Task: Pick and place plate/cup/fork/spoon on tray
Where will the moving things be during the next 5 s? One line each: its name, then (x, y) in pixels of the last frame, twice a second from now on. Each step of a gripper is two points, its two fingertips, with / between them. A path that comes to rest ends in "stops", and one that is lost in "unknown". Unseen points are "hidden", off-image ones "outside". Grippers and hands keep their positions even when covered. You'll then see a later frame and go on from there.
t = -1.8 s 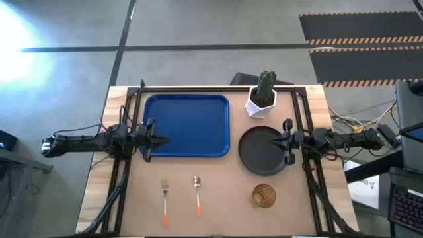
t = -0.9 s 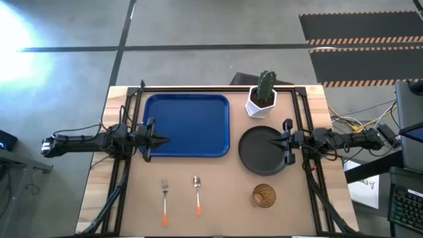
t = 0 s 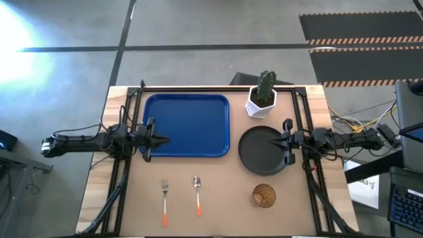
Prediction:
robot's left gripper: (171, 141)/(171, 141) (171, 141)/(171, 141) (171, 140)/(171, 140) (165, 131)/(165, 131) (168, 128)/(168, 128) (173, 126)/(172, 132) (177, 131)/(176, 137) (177, 143)/(178, 148) (181, 148)/(182, 151) (168, 166)/(169, 168) (162, 177)/(164, 179)

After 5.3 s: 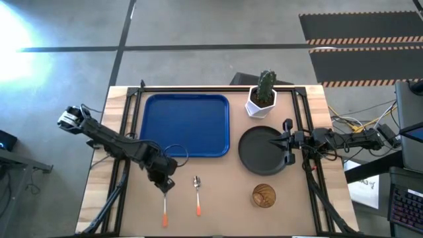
robot's left gripper: (160, 186)/(162, 187) (174, 182)/(175, 183) (173, 190)/(173, 191) (184, 204)/(184, 205) (158, 179)/(158, 181) (151, 186)/(154, 191) (153, 201)/(159, 205) (158, 204)/(164, 208) (159, 201)/(165, 204) (164, 205)/(171, 206) (159, 203)/(166, 204)

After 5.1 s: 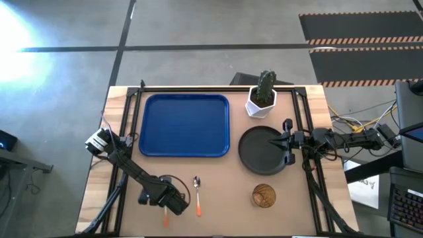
fork with orange handle: (166, 203) (166, 203) (166, 203) (174, 182) (169, 143) (175, 107) (174, 117) (165, 126) (157, 133) stops
robot's left gripper: (159, 203)/(166, 204) (161, 205)/(168, 205) (165, 206)/(166, 206) (181, 186)/(181, 186) (168, 138)/(168, 138) (174, 109)/(174, 109) (172, 122)/(172, 122) (157, 132)/(157, 132) (154, 136)/(154, 136) stops

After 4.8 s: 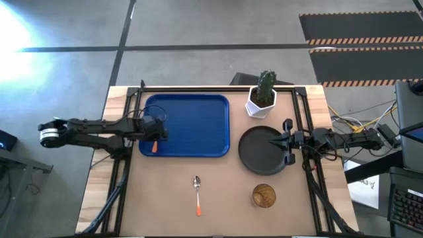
robot's left gripper: (156, 137)/(156, 137) (157, 135)/(157, 135) (159, 135)/(159, 135) (169, 119)/(169, 119) (174, 96)/(174, 96) (182, 116)/(182, 116) (178, 127)/(178, 127) (170, 127)/(170, 127) (170, 130)/(170, 130) (168, 132)/(168, 132) (162, 135)/(162, 135)
robot's right gripper: (268, 141)/(268, 141) (268, 141)/(268, 141) (268, 141)/(268, 141) (268, 141)/(268, 141) (268, 141)/(268, 141) (268, 141)/(268, 141) (270, 139)/(270, 139) (285, 128)/(285, 128) (290, 127)/(290, 127) (268, 131)/(268, 131) (231, 152)/(230, 146)

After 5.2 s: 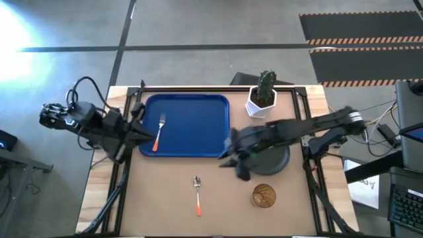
robot's left gripper: (154, 137)/(154, 137) (150, 138)/(150, 138) (153, 140)/(153, 140) (153, 140)/(153, 140) (153, 140)/(153, 140) (154, 141)/(154, 141) (154, 142)/(154, 142) (155, 142)/(155, 142) (164, 144)/(164, 144) (180, 174)/(180, 174) (187, 194)/(187, 194)
robot's right gripper: (222, 165)/(220, 159) (220, 172)/(219, 166) (215, 176)/(214, 170) (206, 182)/(207, 177) (203, 182)/(206, 177) (197, 194)/(200, 190) (195, 197)/(197, 192) (188, 200)/(189, 196) (193, 178)/(193, 178) (209, 161)/(209, 161) (210, 161)/(210, 161)

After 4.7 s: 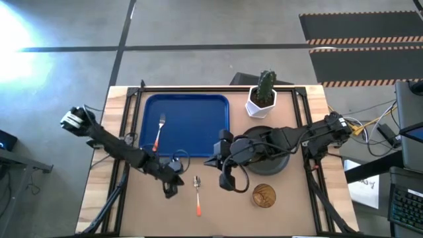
spoon with orange handle: (198, 196) (198, 196) (203, 192) (206, 190) (208, 188) stops
robot's left gripper: (184, 184)/(184, 184) (188, 196)/(188, 196) (197, 198)/(197, 198) (209, 185)/(209, 185) (213, 182)/(213, 182) (174, 157)/(174, 157) (170, 156)/(170, 156) stops
robot's right gripper: (210, 161)/(210, 161) (210, 161)/(210, 161) (210, 161)/(210, 161) (210, 161)/(210, 161) (215, 165)/(215, 165) (218, 178)/(218, 176) (214, 191)/(216, 185) (204, 185)/(207, 180) (204, 187)/(207, 181) stops

